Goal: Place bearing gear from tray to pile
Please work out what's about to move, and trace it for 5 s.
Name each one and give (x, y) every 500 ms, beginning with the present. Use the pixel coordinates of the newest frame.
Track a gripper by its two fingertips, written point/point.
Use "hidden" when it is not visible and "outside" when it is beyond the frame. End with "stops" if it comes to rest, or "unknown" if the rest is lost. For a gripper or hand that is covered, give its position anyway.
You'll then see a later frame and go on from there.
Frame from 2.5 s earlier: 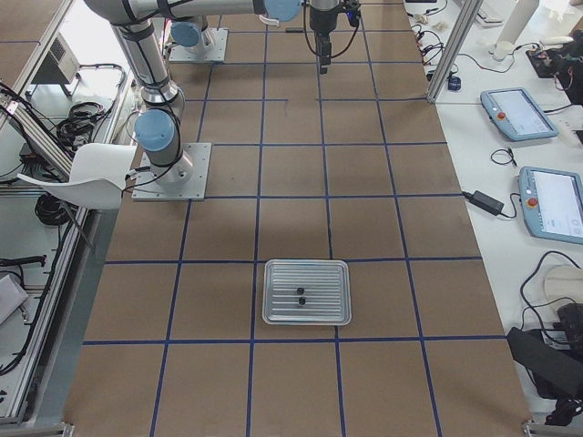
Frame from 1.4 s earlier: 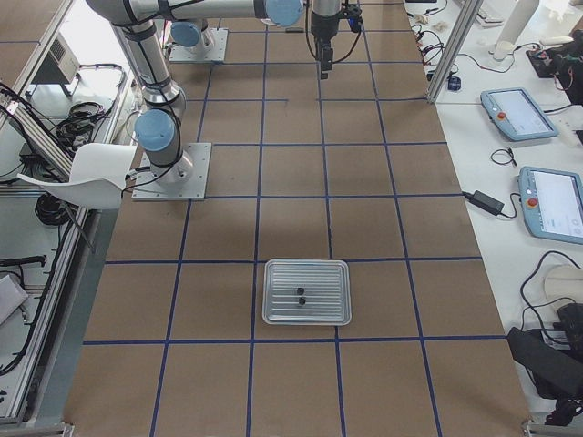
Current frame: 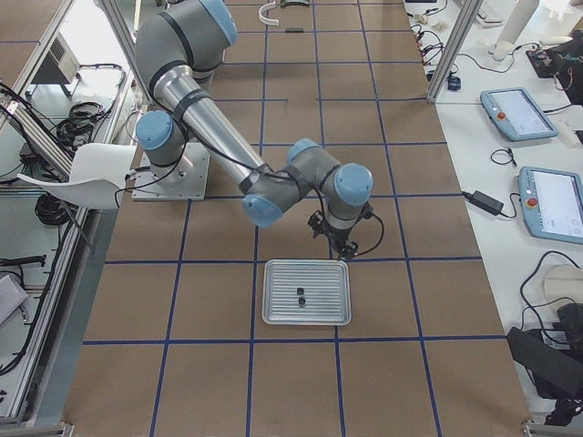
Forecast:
small black bearing gear: (301, 290) hidden hidden hidden hidden (324, 199) (332, 145) (324, 125) (316, 105) (312, 94) (312, 94)
robot's right gripper: (319, 234)/(341, 255) (300, 275)/(322, 292) (288, 283)/(310, 296) (294, 290)/(302, 295) (299, 265)/(307, 270) (323, 189)/(330, 195) (329, 135)/(334, 140) (318, 102)/(321, 108) (312, 91)/(315, 96) (311, 89)/(315, 96) (325, 86)/(332, 102)

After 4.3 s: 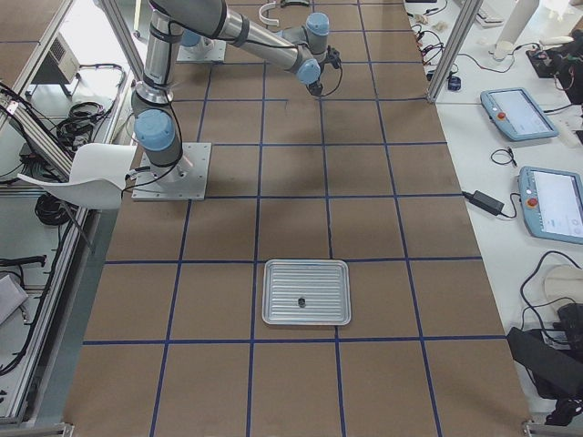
small black bearing gear: (312, 94) (312, 94) (312, 94) hidden hidden (312, 94) (313, 91) (315, 86) (317, 82) (323, 50) hidden
robot's left gripper: outside outside outside/(315, 9) (314, 41)/(316, 53) (311, 73)/(314, 85) (313, 82)/(315, 94) (312, 88)/(314, 97) (313, 91)/(314, 95) (317, 85)/(318, 88) (327, 47)/(327, 50) (321, 17)/(321, 20)
robot's right gripper: (310, 90)/(313, 95) (317, 83)/(323, 97) (335, 104)/(344, 121) (335, 145)/(348, 164) (316, 197)/(333, 219) (297, 243)/(319, 262) (296, 282)/(319, 297) (296, 291)/(316, 304) (295, 296)/(311, 307) (299, 299)/(305, 304) (301, 249)/(306, 255)

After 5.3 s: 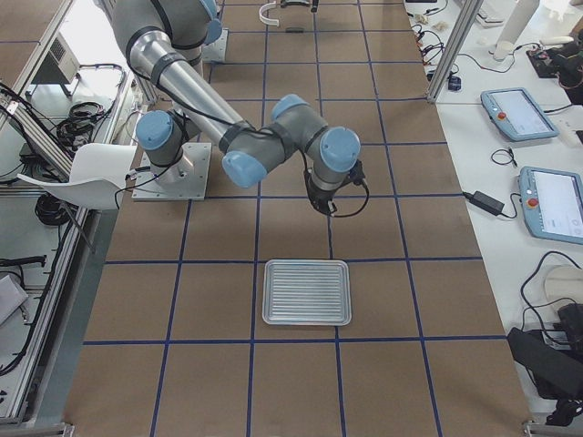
small black bearing gear: hidden hidden (309, 86) (307, 88) (304, 92) stops
robot's left gripper: (314, 11)/(314, 14) (306, 13)/(305, 15) (312, 7)/(311, 11) outside/(328, 8) (332, 12)/(334, 20) (326, 30)/(329, 39) (317, 59)/(321, 69) (308, 82)/(310, 93) (303, 90)/(304, 100) stops
robot's right gripper: (312, 202)/(316, 209) (327, 127)/(329, 133) (318, 83)/(319, 88) (302, 86)/(303, 90) (302, 87)/(303, 95) (316, 69)/(319, 85) (315, 58)/(319, 75) (314, 56)/(317, 74) (316, 52)/(319, 71) (323, 50)/(326, 68) (323, 51)/(327, 70)

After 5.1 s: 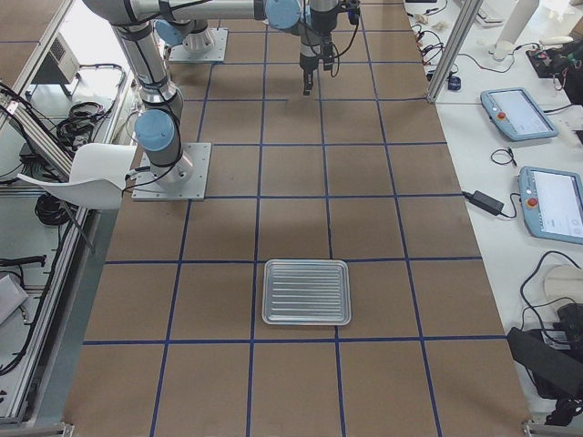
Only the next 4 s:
robot's left gripper: (307, 90)/(308, 93) (323, 45)/(324, 48) (316, 8)/(315, 11) (306, 7)/(306, 9) (307, 15)/(306, 17) (307, 16)/(306, 19) (308, 12)/(307, 18) (319, 8)/(317, 15) (322, 7)/(323, 16)

